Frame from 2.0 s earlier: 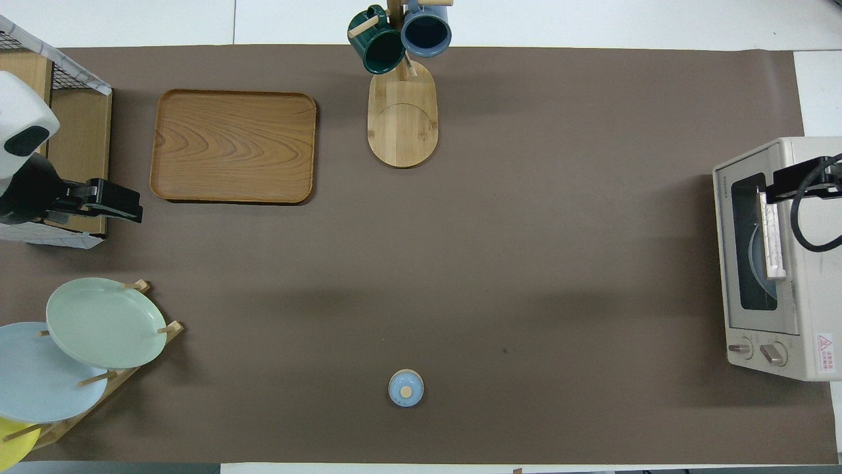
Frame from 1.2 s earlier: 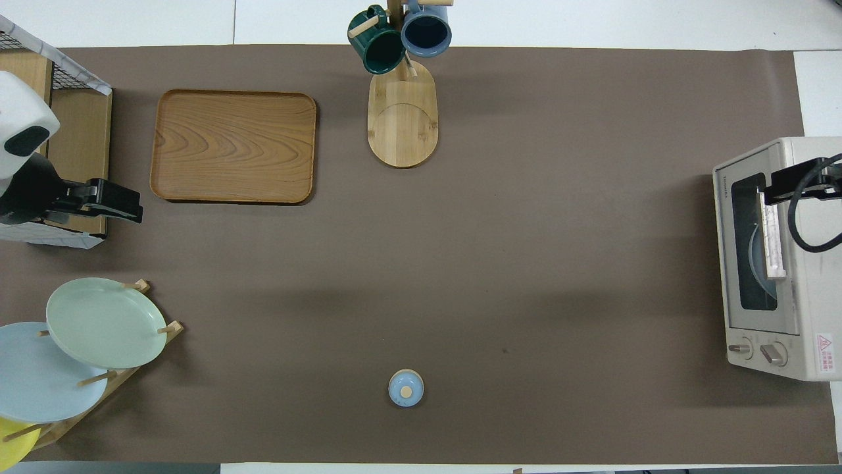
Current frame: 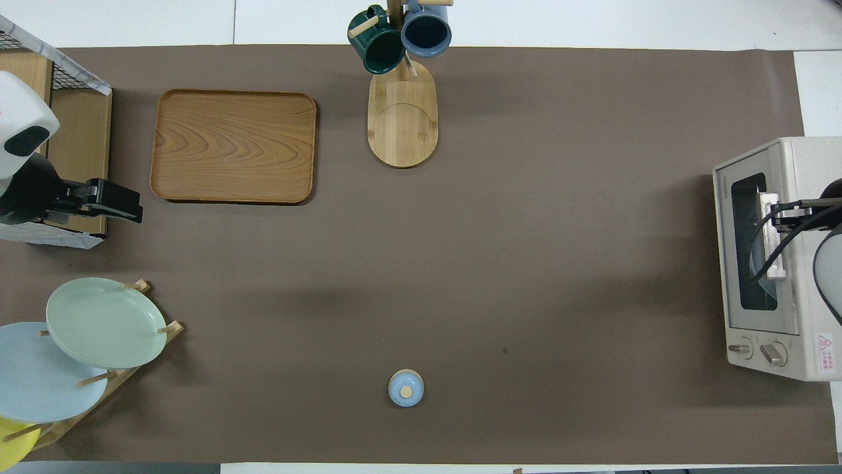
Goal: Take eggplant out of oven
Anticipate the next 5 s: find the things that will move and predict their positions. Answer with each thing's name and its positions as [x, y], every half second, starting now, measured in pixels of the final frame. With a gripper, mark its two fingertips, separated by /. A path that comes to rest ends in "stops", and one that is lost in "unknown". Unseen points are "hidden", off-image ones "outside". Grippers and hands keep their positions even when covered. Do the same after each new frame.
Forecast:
light blue plate: [793, 257] [793, 257] [793, 257] [793, 257] hidden hidden hidden hidden [747, 254] [741, 251] hidden
toaster oven door: [755, 241] [755, 241] [747, 241] [727, 242] [692, 245] [684, 246] stops
robot's left gripper: [133, 213]/[63, 214] [133, 213]/[63, 214] [133, 213]/[63, 214] [133, 213]/[63, 214] [133, 213]/[63, 214] [134, 213]/[64, 214] [127, 215]/[80, 216] [100, 216]/[99, 216] [120, 214]/[74, 215] [123, 213]/[69, 215] [101, 215]/[100, 215]
robot's right gripper: [784, 225]/[783, 225] [783, 229]/[783, 229] [776, 229]/[776, 229] [725, 230]/[725, 230] [651, 236]/[650, 236] [637, 238]/[636, 238] [632, 237]/[631, 237] [668, 224]/[656, 223] [708, 241]/[687, 238] [692, 251]/[680, 250] [634, 244]/[632, 244]

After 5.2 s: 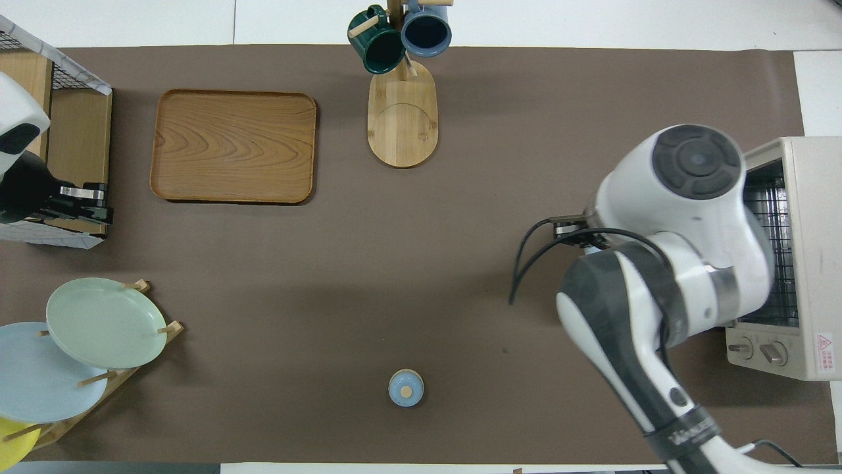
eggplant: hidden [480, 269] [445, 262] [430, 262] [426, 265] [426, 265] [426, 265] [426, 265] [426, 265] [425, 266] [410, 255]
light blue plate: hidden [489, 270] [427, 267] [413, 265] stops
toaster oven door: [682, 248] [682, 248] [682, 248] [682, 248] [682, 248] [682, 248] [682, 248] [682, 248] [682, 247] [691, 245] [713, 243]
robot's left gripper: [103, 214]/[98, 214] [125, 210]/[63, 212] [125, 207]/[55, 210] [97, 209]/[86, 210] [113, 205]/[83, 208] [189, 198]/[130, 206] [395, 234]/[343, 242] [433, 254]/[386, 258] [435, 257]/[397, 260] [433, 256]/[405, 258] [425, 252]/[409, 254]
robot's right gripper: [586, 242]/[585, 242] [431, 267]/[430, 267] [376, 268]/[375, 268] [368, 266]/[358, 266] [404, 245]/[393, 245] [546, 235]/[545, 235] [613, 250]/[613, 250] [620, 252]/[619, 252] [630, 251]/[630, 251] [647, 249]/[646, 249] [695, 245]/[695, 245]

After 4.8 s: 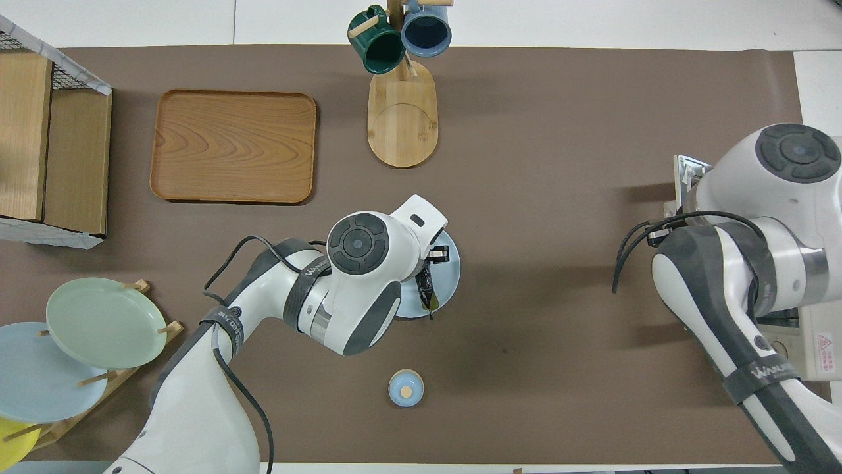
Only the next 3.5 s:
eggplant: [424, 267] [393, 239] [288, 185] [241, 159] [233, 152] stops
toaster oven door: [701, 244] [728, 242] [750, 241] stops
robot's left gripper: [427, 256]/[411, 257] [399, 228]/[383, 230] [286, 169]/[270, 171] [238, 147]/[223, 149] [237, 143]/[219, 145] [233, 137]/[188, 142] [157, 165]/[100, 171] [128, 231]/[62, 235]
robot's right gripper: [673, 247]/[672, 247] [722, 244]/[722, 244] [774, 252]/[773, 252] [781, 246]/[746, 248] [785, 237]/[721, 246] [809, 240]/[744, 246] [816, 233]/[747, 238] [820, 232]/[751, 236]

